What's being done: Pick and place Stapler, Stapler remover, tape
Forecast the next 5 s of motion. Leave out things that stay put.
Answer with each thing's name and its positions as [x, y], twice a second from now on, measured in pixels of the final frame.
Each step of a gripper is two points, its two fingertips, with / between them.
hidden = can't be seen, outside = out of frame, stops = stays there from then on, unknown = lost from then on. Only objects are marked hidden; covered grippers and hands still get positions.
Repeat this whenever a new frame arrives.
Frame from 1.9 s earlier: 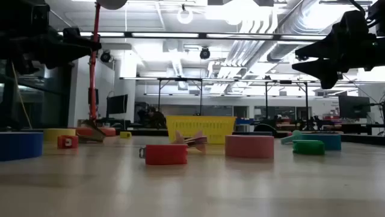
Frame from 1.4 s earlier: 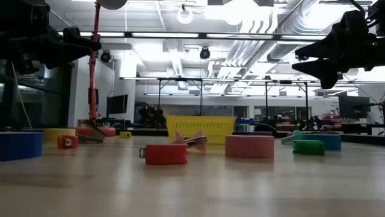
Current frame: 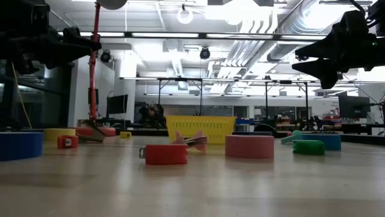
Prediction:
robot's left gripper: [101, 52]/[91, 57] [101, 50]/[92, 55] [103, 54]/[96, 54] [116, 56]/[109, 56] [143, 73]/[137, 70] [140, 109]/[138, 105] [134, 113]/[126, 114] [130, 125]/[119, 128] [134, 129]/[122, 130] [129, 137]/[117, 138] [123, 138]/[118, 138]

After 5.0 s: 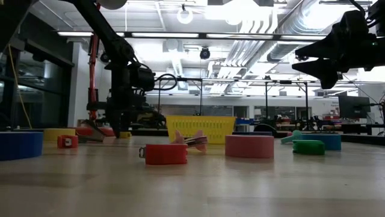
small yellow stapler: [126, 134] [128, 133] [150, 116] [171, 110] hidden hidden hidden hidden hidden hidden hidden
robot's left gripper: [123, 138]/[118, 138] [125, 138]/[120, 138] [149, 118]/[146, 119] [168, 111]/[166, 112] [182, 114]/[182, 114] [184, 120]/[184, 120] [184, 120]/[183, 120] [182, 117]/[181, 118] [161, 105]/[160, 104] [140, 97]/[139, 95] [104, 106]/[105, 105]

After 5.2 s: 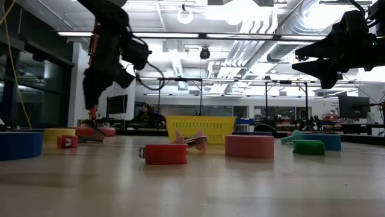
yellow tape roll: [60, 135] [60, 135] [60, 135] [59, 135] [69, 131] [121, 115] [157, 108] [182, 111] hidden hidden hidden
robot's left gripper: [86, 111]/[88, 110] [60, 121]/[62, 123] [53, 133]/[54, 136] [54, 138]/[54, 140] [63, 138]/[63, 139] [124, 114]/[125, 115] [160, 109]/[160, 109] [185, 112]/[185, 113] [185, 121]/[185, 121] [185, 122]/[183, 123] [165, 109]/[163, 110]

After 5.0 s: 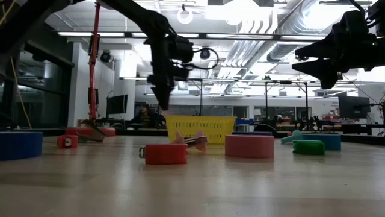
gray staple remover: [91, 132] [91, 132] [91, 132] [90, 133] [88, 133] [91, 132] [19, 125] [12, 127] stops
yellow plastic basket: [201, 130] [201, 130] [201, 130] [201, 130] [192, 130] stops
robot's left gripper: [165, 109]/[163, 110] [137, 106]/[137, 105] [120, 117]/[118, 114] [101, 130]/[96, 129] [87, 135]/[82, 134] [92, 135]/[90, 134] [111, 112]/[111, 112] [83, 105]/[81, 104] [32, 118]/[27, 118] [14, 132]/[7, 134] [11, 140]/[7, 142]

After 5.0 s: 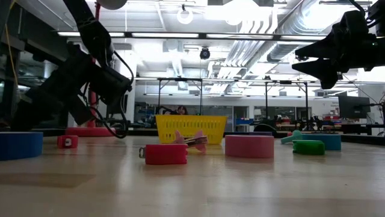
gray staple remover: [10, 129] [41, 126] [95, 122] [154, 119] [166, 113] [172, 106] [179, 107] [182, 113] hidden hidden hidden
robot's left gripper: [11, 140]/[7, 142] [18, 141]/[17, 141] [106, 124]/[106, 124] [165, 114]/[165, 114] [170, 114]/[170, 114] [180, 103]/[179, 103] [186, 100]/[184, 100] [189, 104]/[184, 106] [165, 100]/[154, 102] [118, 108]/[106, 106] [103, 119]/[86, 119]

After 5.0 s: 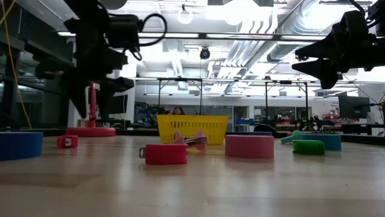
small red stapler: [67, 142] [67, 142] [67, 142] [67, 142] [67, 142] [68, 142] [68, 142] [71, 141] [74, 141] [78, 141] [109, 129]
robot's left gripper: [103, 119]/[86, 119] [106, 126]/[86, 128] [97, 134]/[73, 137] [83, 131]/[57, 132] [80, 136]/[53, 136] [78, 141]/[49, 142] [76, 142]/[61, 143] [75, 143]/[62, 143] [76, 143]/[63, 143] [81, 143]/[71, 143] [100, 138]/[94, 139]

